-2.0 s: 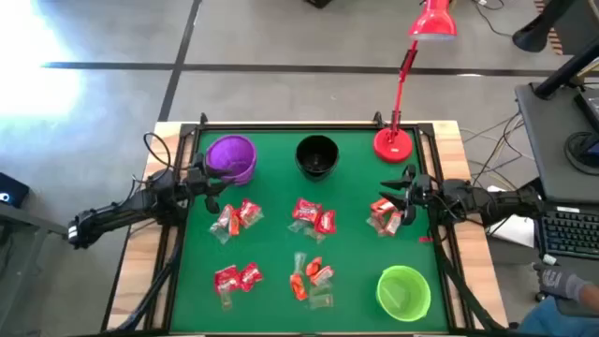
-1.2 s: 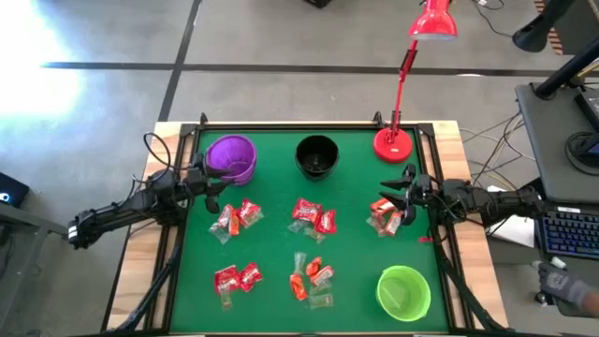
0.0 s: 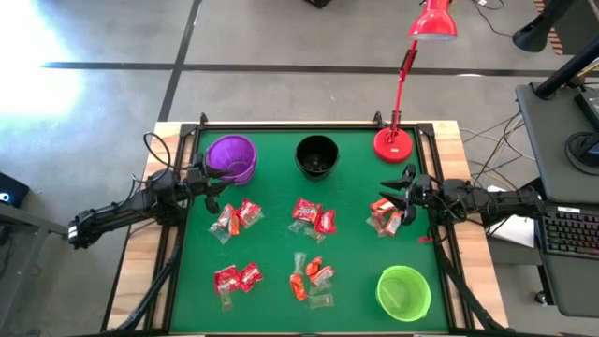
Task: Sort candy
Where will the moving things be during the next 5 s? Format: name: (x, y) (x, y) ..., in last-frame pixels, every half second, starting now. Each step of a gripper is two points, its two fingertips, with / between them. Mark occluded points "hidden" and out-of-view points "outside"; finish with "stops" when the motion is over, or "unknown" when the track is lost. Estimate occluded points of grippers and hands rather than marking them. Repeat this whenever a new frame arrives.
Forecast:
robot's left gripper: (234, 172)/(236, 178) (234, 172)/(236, 178) (234, 172)/(236, 178) (234, 172)/(236, 178) (234, 172)/(236, 178) (234, 172)/(236, 177) (231, 165)/(233, 170) (231, 165)/(232, 169) (226, 159)/(227, 163) (226, 159)/(226, 162) (224, 155)/(224, 157)
robot's right gripper: (377, 194)/(378, 186) (377, 194)/(378, 186) (377, 194)/(378, 186) (377, 194)/(378, 186) (377, 193)/(378, 186) (377, 192)/(378, 185) (377, 192)/(378, 185) (378, 191)/(378, 184) (379, 189)/(379, 182) (380, 183)/(381, 176) (385, 171)/(387, 166)

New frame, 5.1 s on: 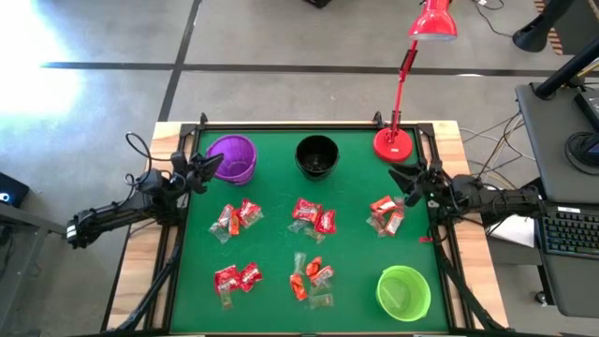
robot's left gripper: (224, 155)/(224, 157) (217, 150)/(216, 153) (220, 161)/(220, 165) (201, 153)/(202, 158) (216, 161)/(217, 166) (207, 154)/(208, 159) stops
robot's right gripper: (384, 173)/(386, 166) (378, 163)/(383, 156) (362, 166)/(369, 159) (354, 178)/(363, 174) (342, 195)/(352, 192) (330, 216)/(340, 213) (325, 223)/(335, 219) (320, 225)/(330, 221) (324, 224)/(330, 222) (328, 221)/(328, 221) (348, 218)/(348, 218)

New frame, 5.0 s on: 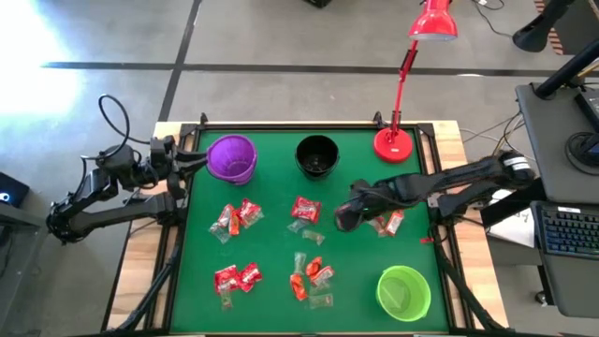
red wrapped candy: hidden (368, 242) (391, 272) (396, 290) (396, 296) stops
robot's left gripper: (208, 156)/(210, 160) (208, 155)/(209, 160) (208, 155)/(209, 160) (208, 155)/(209, 160) (208, 155)/(209, 160) (209, 157)/(210, 165) (227, 185)/(227, 192) (227, 200)/(227, 206) (220, 211)/(222, 217) (217, 207)/(223, 211) (217, 217)/(225, 220)
robot's right gripper: (348, 218)/(348, 218) (374, 245)/(374, 245) (400, 274)/(400, 274) (402, 291)/(402, 290) (401, 290)/(405, 285) (376, 255)/(380, 250) (363, 217)/(368, 213) stops

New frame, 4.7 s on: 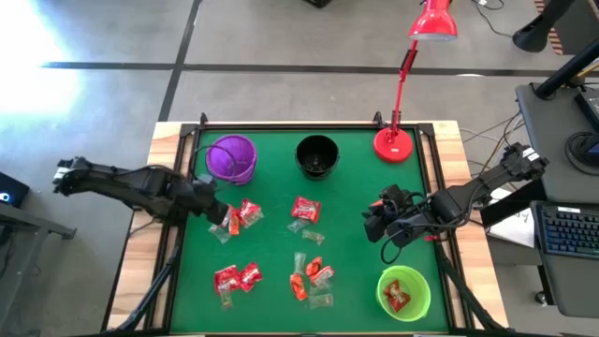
long orange wrapped candy: (234, 222) (234, 222) hidden hidden hidden hidden (267, 185) (268, 165) (277, 144) (284, 141) (290, 141)
robot's left gripper: (217, 211)/(224, 214) (222, 220)/(230, 223) (227, 224)/(235, 226) (228, 224)/(236, 226) (234, 226)/(237, 227) (243, 226)/(243, 226) (263, 199)/(263, 199) (268, 164)/(268, 164) (279, 143)/(279, 143) (288, 145)/(288, 145) (290, 141)/(290, 141)
robot's right gripper: (362, 214)/(368, 210) (362, 214)/(368, 210) (360, 215)/(365, 208) (360, 212)/(364, 204) (364, 213)/(367, 205) (365, 212)/(368, 204) (361, 201)/(365, 193) (334, 171)/(337, 164) (307, 150)/(308, 146) (293, 140)/(295, 136) (292, 139)/(294, 135)

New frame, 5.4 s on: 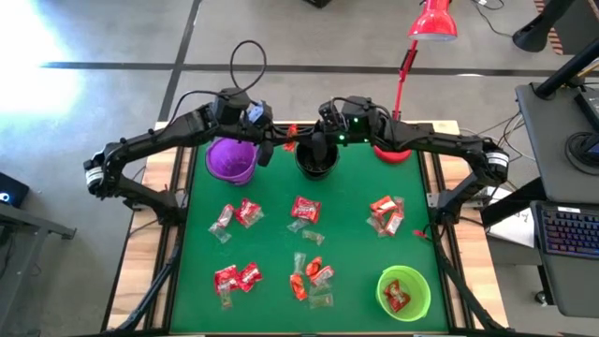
long orange wrapped candy: (291, 138) (292, 136) (298, 135) (309, 142) (312, 161) stops
robot's left gripper: (292, 139)/(292, 139) (292, 137)/(292, 138) (292, 130)/(293, 137) (281, 127)/(283, 134) (274, 132)/(275, 139) (271, 136)/(272, 143) (252, 156)/(253, 163) (239, 174)/(241, 180) (239, 179)/(240, 185) (239, 197)/(239, 203) (240, 198)/(240, 205)
robot's right gripper: (293, 136)/(295, 134) (294, 134)/(294, 134) (298, 131)/(298, 131) (313, 139)/(313, 139) (316, 155)/(318, 153) (315, 152)/(320, 148) (309, 163)/(313, 159) (332, 186)/(334, 180) (348, 200)/(352, 193) (337, 227)/(339, 218) (326, 249)/(323, 240)

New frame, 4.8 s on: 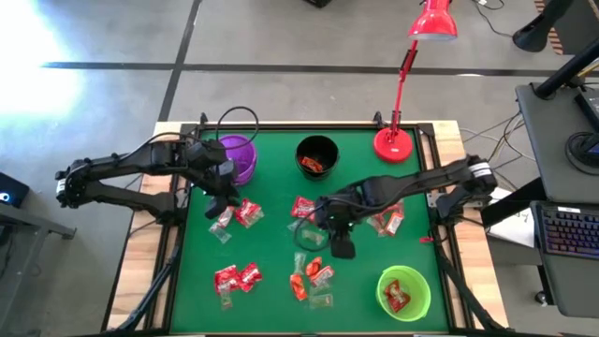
small orange wrapped candy: (314, 267) (314, 267) (314, 267) (314, 267) (314, 267) (313, 263) (309, 241) (306, 220) (310, 171) (315, 144) (315, 139)
robot's left gripper: (240, 198)/(240, 205) (241, 198)/(241, 204) (246, 195)/(247, 201) (251, 192)/(252, 198) (251, 190)/(252, 196) (251, 190)/(252, 196) (251, 190)/(252, 196) (252, 188)/(253, 194) (250, 172)/(253, 179) (237, 142)/(243, 148) (226, 123)/(234, 127)
robot's right gripper: (327, 244)/(325, 235) (325, 250)/(321, 242) (316, 261)/(313, 253) (316, 265)/(312, 257) (315, 266)/(312, 259) (314, 263)/(314, 263) (317, 257)/(317, 257) (311, 216)/(311, 216) (316, 170)/(316, 170) (322, 143)/(322, 143) (320, 134)/(320, 134)

